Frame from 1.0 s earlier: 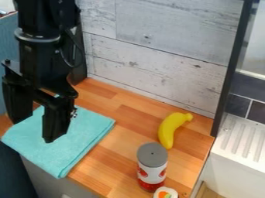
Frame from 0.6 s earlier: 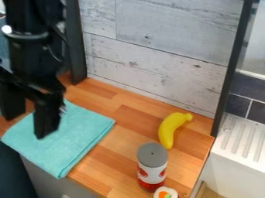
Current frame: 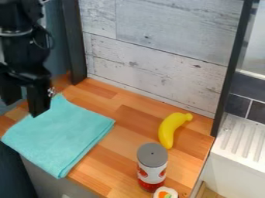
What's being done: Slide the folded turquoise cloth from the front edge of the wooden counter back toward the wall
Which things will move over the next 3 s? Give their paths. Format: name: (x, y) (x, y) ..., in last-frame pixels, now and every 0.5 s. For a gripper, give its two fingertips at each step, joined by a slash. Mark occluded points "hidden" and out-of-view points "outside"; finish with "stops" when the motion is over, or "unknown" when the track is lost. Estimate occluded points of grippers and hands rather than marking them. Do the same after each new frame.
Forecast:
folded turquoise cloth: (58, 134) (58, 134) (58, 134) (74, 120) (85, 109) (92, 102) (92, 106)
black robot gripper: (13, 102)/(39, 114) (21, 115)/(43, 126) (29, 130)/(48, 142) (48, 116)/(65, 127) (60, 107)/(77, 117) (63, 96)/(82, 105) (37, 75)/(59, 85)

